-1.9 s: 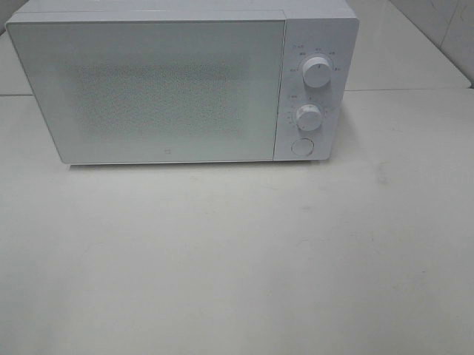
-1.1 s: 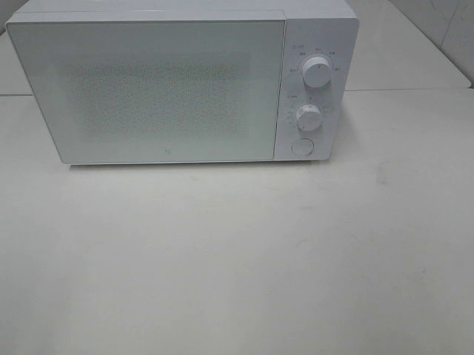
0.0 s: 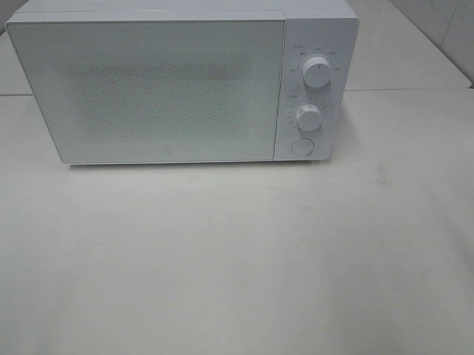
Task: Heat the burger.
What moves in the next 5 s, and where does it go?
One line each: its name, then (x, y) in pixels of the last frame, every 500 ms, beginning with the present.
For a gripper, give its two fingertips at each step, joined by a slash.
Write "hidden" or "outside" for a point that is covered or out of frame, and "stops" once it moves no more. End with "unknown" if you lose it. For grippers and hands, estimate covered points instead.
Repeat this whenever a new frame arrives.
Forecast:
black robot gripper: outside (445, 77)/(453, 75) (407, 83)/(416, 82) (377, 107)/(386, 107) (348, 124)/(357, 124) (320, 139)/(328, 139) (300, 151)/(307, 150) (315, 153)/(318, 148) (325, 160)/(326, 154) (323, 162)/(323, 156) (315, 158)/(315, 152)

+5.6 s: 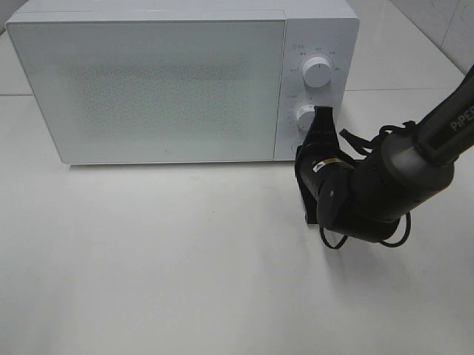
white microwave door: (157, 92) (157, 92) (157, 94) (156, 101) (127, 141) (104, 156) (95, 163) stops
black robot gripper: (306, 153)/(306, 148) (302, 149)/(302, 144) (301, 148)/(301, 143) (301, 147)/(301, 142) (301, 147)/(301, 141) (300, 143)/(300, 138) (298, 158)/(297, 152) (287, 174)/(290, 169) (278, 195)/(283, 192) (298, 211)/(305, 208) (311, 213)/(310, 206)

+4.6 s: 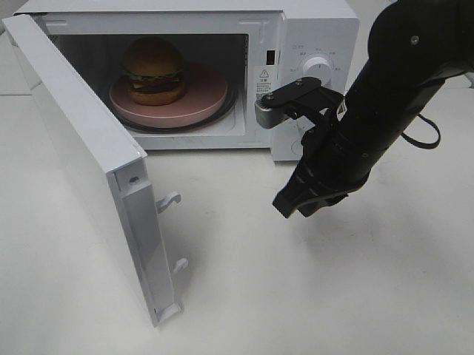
black robot gripper: (303, 214)/(310, 211) (313, 212)/(310, 205) (313, 196)/(309, 193) (300, 174)/(292, 170) (275, 158)/(263, 148) (246, 150)/(232, 131) (222, 143)/(206, 117) (213, 141)/(201, 109) (204, 138)/(195, 102) (197, 135)/(191, 98) (195, 127)/(192, 104)

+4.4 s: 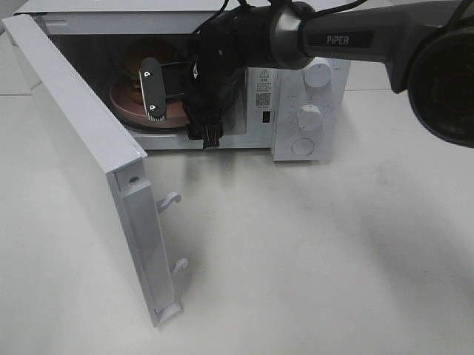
pink plate: (169, 95) (172, 94) (174, 94) (175, 98) (176, 102) (177, 106) (181, 117) (195, 124) (227, 129) (268, 146) (317, 160)
burger: (154, 72) (156, 71) (159, 70) (159, 74) (159, 78) (159, 82) (158, 95) (172, 98) (205, 98) (243, 110) (289, 117)
black robot gripper: (197, 136)/(191, 96) (196, 129)/(192, 103) (194, 122)/(192, 110) (197, 124)/(196, 115) (202, 129)/(199, 119) (206, 133)/(203, 124) (213, 146)/(209, 137) (230, 155)/(225, 146) (267, 166)/(261, 158) (316, 199)/(308, 187) (367, 226)/(358, 210)

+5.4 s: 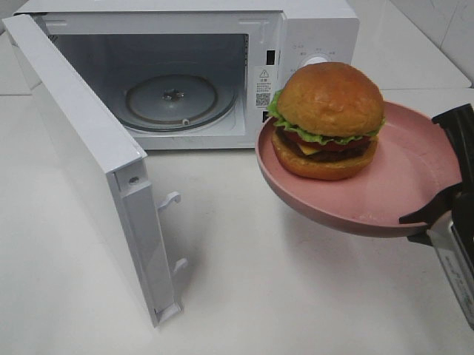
pink plate: (361, 167) (418, 149) (473, 132) hidden hidden hidden hidden hidden (473, 265) stops
burger: (327, 121) (401, 103) (473, 85) hidden hidden hidden hidden hidden hidden hidden hidden
black robot gripper: (409, 238)/(400, 220) outside outside outside outside (473, 290)/(473, 277) (471, 297)/(473, 285) (462, 302)/(473, 291) (450, 302)/(473, 292) (448, 263)/(473, 251) (449, 236)/(473, 223)

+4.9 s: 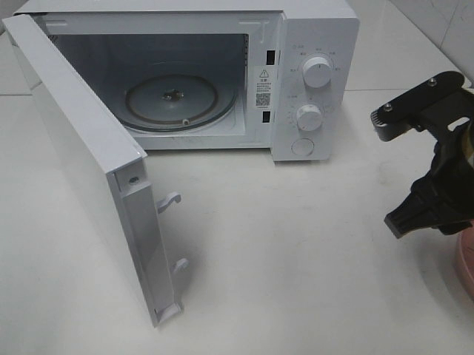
black robot gripper: (446, 232)/(473, 219) (463, 250)/(473, 239) outside outside outside outside outside outside outside outside outside

